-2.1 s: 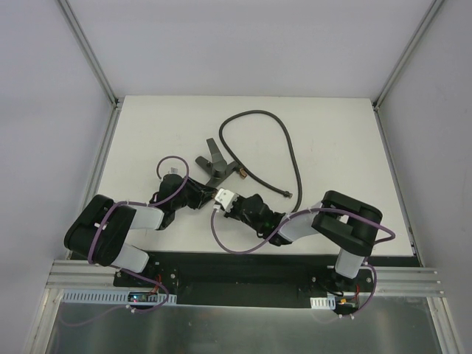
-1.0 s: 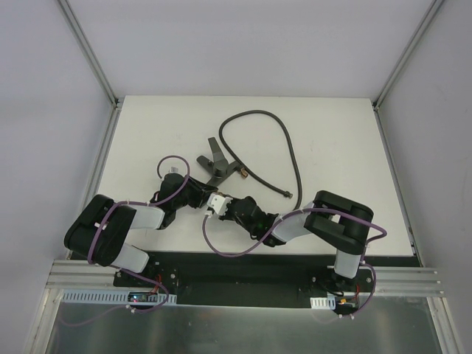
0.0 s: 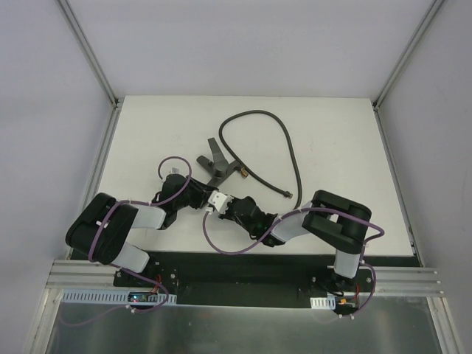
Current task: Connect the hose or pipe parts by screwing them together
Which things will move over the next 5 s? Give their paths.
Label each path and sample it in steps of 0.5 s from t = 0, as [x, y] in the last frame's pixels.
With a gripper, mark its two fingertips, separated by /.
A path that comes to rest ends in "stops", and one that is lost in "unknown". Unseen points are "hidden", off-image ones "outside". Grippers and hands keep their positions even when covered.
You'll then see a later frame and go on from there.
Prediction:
dark gray faucet with brass fittings: [219, 169] [218, 169] [216, 170] [215, 172] [215, 173] [215, 173] [215, 173] [222, 178] [223, 178] [226, 176] [227, 175]
robot's left gripper: [216, 193]/[217, 189] [215, 195]/[217, 191] [216, 196]/[218, 192] [216, 198]/[218, 194] [216, 199]/[217, 195] [216, 198]/[217, 195] [216, 199]/[217, 195] [220, 202]/[222, 199] [222, 203]/[223, 199] [223, 200]/[224, 196] [223, 199]/[225, 195]
robot's right gripper: [225, 200]/[226, 198] [225, 200]/[226, 198] [225, 200]/[226, 199] [225, 202]/[226, 201] [225, 204]/[225, 203] [225, 202]/[225, 202] [224, 202]/[225, 202] [223, 200]/[225, 199] [228, 200]/[231, 199] [234, 197]/[243, 189] [232, 219]/[241, 198]

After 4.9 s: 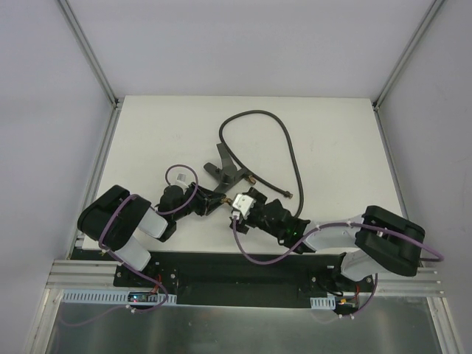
dark gray faucet with brass fittings: [227, 175] [227, 174] [225, 173] [218, 174] [218, 176] [222, 176] [223, 176] [220, 175] [215, 175] [218, 176] [220, 176]
robot's right gripper: [230, 216]/[242, 195] [234, 210]/[239, 197] [232, 201]/[233, 199] [226, 204]/[228, 201] [225, 208]/[229, 204] [226, 214]/[239, 193] [232, 211]/[237, 198] [230, 204]/[231, 200] [226, 206]/[227, 205] [232, 207]/[243, 193] [227, 218]/[236, 198]

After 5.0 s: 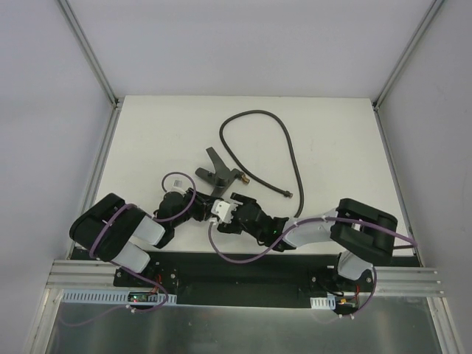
dark gray faucet with brass fittings: [220, 176] [217, 175] [210, 173] [218, 175] [220, 176] [220, 176] [212, 175] [212, 178] [215, 180] [219, 180] [220, 180]
robot's right gripper: [227, 217]/[235, 198] [229, 205]/[230, 202] [222, 204]/[223, 202] [225, 203]/[232, 195] [224, 219]/[234, 201] [229, 208]/[231, 203] [221, 209]/[223, 205] [216, 209]/[219, 205] [222, 202]/[234, 186] [227, 220]/[235, 205] [225, 211]/[227, 208]

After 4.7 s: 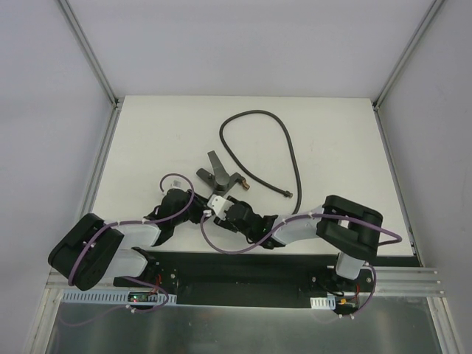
dark gray faucet with brass fittings: [221, 180] [220, 180] [219, 181] [219, 181] [222, 181] [220, 180] [211, 176] [210, 178] [214, 181] [214, 181] [208, 177]
robot's right gripper: [226, 216]/[233, 206] [221, 209]/[223, 206] [217, 208]/[218, 207] [225, 198]/[234, 188] [224, 217]/[231, 206] [228, 212]/[229, 211] [216, 211]/[217, 209] [216, 207]/[221, 202] [220, 221]/[230, 205] [222, 212]/[224, 209] [215, 212]/[217, 209]

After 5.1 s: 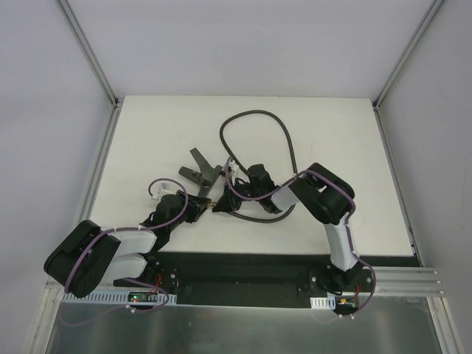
dark gray faucet with brass fittings: [206, 176] [214, 181] [218, 177] [216, 176] [207, 175] [204, 175] [211, 179] [215, 180] [208, 176] [205, 173] [199, 169]
robot's right gripper: [213, 209]/[214, 207] [219, 201]/[226, 194] [222, 217]/[233, 202] [225, 211]/[227, 207] [211, 211]/[213, 209] [207, 208]/[211, 204] [210, 215]/[220, 199] [221, 219]/[228, 205] [221, 211]/[222, 209] [215, 209]/[217, 207] [212, 206]/[213, 205]

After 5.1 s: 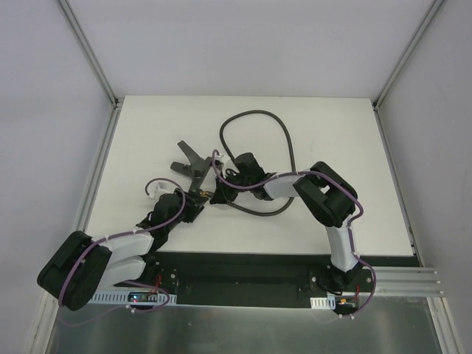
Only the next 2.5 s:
robot's left gripper: [202, 204]/[205, 198] [197, 202]/[205, 191] [181, 183]/[195, 169] [196, 172]/[212, 170] [188, 174]/[204, 180] [187, 177]/[203, 184]
robot's right gripper: [211, 201]/[213, 199] [210, 192]/[214, 187] [212, 183]/[226, 170] [249, 188]/[268, 180] [278, 186]/[300, 179] [284, 189]/[306, 183]

